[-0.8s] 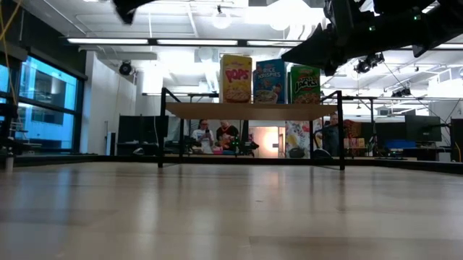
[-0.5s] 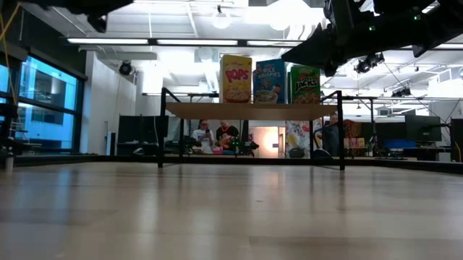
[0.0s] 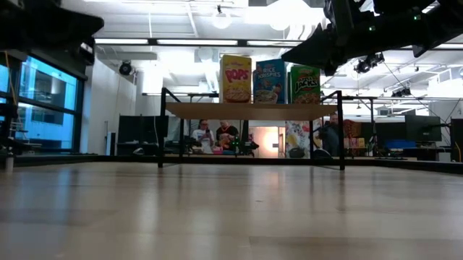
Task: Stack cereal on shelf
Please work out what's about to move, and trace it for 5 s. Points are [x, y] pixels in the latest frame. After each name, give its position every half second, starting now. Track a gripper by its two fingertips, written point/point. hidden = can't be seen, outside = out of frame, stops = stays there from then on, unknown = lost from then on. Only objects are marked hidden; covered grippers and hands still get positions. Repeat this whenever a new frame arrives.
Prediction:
robot's left gripper: [103, 22]/[103, 22] [112, 50]/[112, 50] [116, 56]/[116, 56] [116, 56]/[116, 56] [116, 56]/[116, 56] [113, 49]/[113, 49] stops
robot's right gripper: [282, 57]/[282, 57] [300, 61]/[300, 61] [351, 52]/[351, 52] [370, 66]/[370, 66] [369, 76]/[369, 76] stops

